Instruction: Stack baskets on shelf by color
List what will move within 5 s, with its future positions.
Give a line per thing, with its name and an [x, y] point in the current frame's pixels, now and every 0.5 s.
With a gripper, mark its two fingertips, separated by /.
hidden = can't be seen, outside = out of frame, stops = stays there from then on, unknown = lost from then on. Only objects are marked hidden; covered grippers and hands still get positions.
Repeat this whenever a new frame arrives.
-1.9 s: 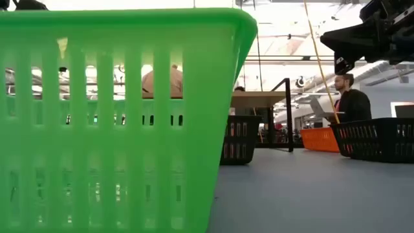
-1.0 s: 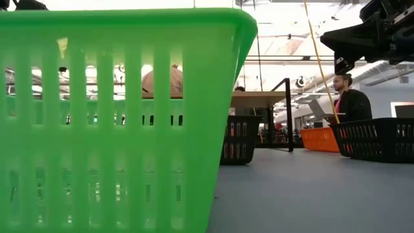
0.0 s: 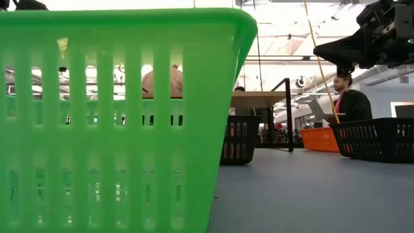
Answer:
robot's left gripper: [109, 55]/[108, 52] [109, 55]/[108, 52] [107, 39]/[106, 33] [108, 48]/[109, 44] [104, 30]/[104, 23] [108, 39]/[111, 34] [109, 61]/[116, 62] [112, 100]/[115, 104] [110, 120]/[111, 126] stops
robot's right gripper: [321, 57]/[320, 58] [321, 56]/[320, 57] [316, 56]/[316, 57] [313, 78]/[313, 79] [311, 60]/[312, 61] [310, 63]/[310, 64] [310, 67]/[309, 68] [309, 65]/[309, 66] [310, 70]/[309, 70] [310, 72]/[309, 73] [311, 76]/[310, 77]

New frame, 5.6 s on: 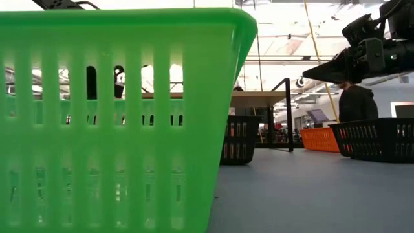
orange plastic basket: [103, 128] [122, 106] [141, 84] [160, 62] [158, 74] [157, 80] stops
robot's left gripper: [103, 130]/[104, 136] [104, 125]/[105, 126] [133, 59]/[133, 59] [174, 47]/[174, 47] [175, 70]/[175, 71] [180, 67]/[181, 68] [194, 19]/[196, 18] outside outside outside [193, 39]/[194, 38]
robot's right gripper: [310, 80]/[310, 81] [310, 80]/[310, 80] [309, 76]/[308, 77] [307, 65]/[307, 66] [307, 65]/[307, 66] [308, 77]/[308, 78] [308, 82]/[308, 82] [310, 84]/[310, 85] [306, 61]/[306, 62] [292, 42]/[292, 44] [280, 20]/[281, 21]

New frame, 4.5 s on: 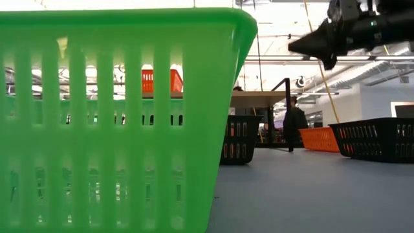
robot's left gripper: outside [193, 39]/[194, 38] [196, 69]/[195, 70] [180, 90]/[178, 91] [139, 88]/[133, 87] [103, 106]/[109, 104] [83, 121]/[92, 120] [79, 133]/[88, 132] [84, 134]/[84, 134] [88, 114]/[88, 114] [82, 110]/[82, 108]
robot's right gripper: [292, 42]/[292, 44] [280, 20]/[281, 21] [269, 45]/[269, 46] [270, 52]/[270, 54] [271, 47]/[270, 51] [271, 51]/[270, 56] [273, 55]/[272, 60] [279, 68]/[278, 73] stops

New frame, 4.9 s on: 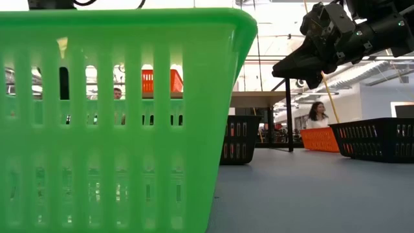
black plastic basket: hidden hidden hidden hidden hidden hidden hidden [62, 83] [73, 59] [86, 29] [121, 11]
robot's left gripper: [86, 110]/[87, 109] [77, 118]/[73, 114] [79, 118]/[76, 115] [74, 126]/[71, 127] [76, 125]/[73, 125] [68, 135]/[65, 137] [63, 136]/[63, 136] [73, 88]/[73, 87] [58, 53]/[58, 53] [74, 47]/[73, 47] outside
robot's right gripper: [278, 67]/[278, 71] [278, 67]/[278, 71] [277, 64]/[277, 68] [277, 64]/[277, 69] [277, 64]/[277, 68] [277, 64]/[277, 68] [277, 64]/[277, 68] [277, 64]/[277, 68] [278, 66]/[277, 70] [283, 77]/[282, 80] [284, 78]/[283, 81]

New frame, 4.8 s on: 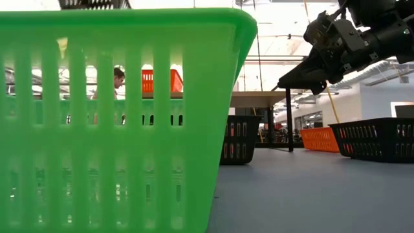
black plastic basket: [94, 12] [162, 11] [202, 10] hidden hidden hidden hidden hidden hidden hidden hidden
robot's left gripper: [97, 7]/[97, 7] outside [219, 14]/[219, 14] [212, 66]/[212, 66] [210, 69]/[210, 69] [210, 68]/[212, 69] [210, 68]/[213, 68] [214, 62]/[217, 62] [214, 35]/[216, 35] [217, 67]/[217, 69] [213, 73]/[214, 74]
robot's right gripper: [285, 79]/[283, 82] [281, 70]/[280, 74] stops

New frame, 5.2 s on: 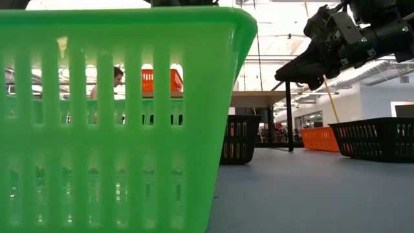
robot's left gripper: [215, 72]/[215, 73] [211, 72]/[212, 73] [213, 69]/[213, 70] [196, 31]/[196, 29] [110, 22]/[101, 11] outside outside outside outside outside outside
robot's right gripper: [282, 71]/[280, 75] [281, 71]/[280, 75] [281, 70]/[280, 73] [278, 65]/[277, 69] [281, 61]/[279, 65] [277, 35]/[275, 41] [277, 31]/[275, 37] [277, 35]/[276, 40] [278, 37]/[276, 42] stops

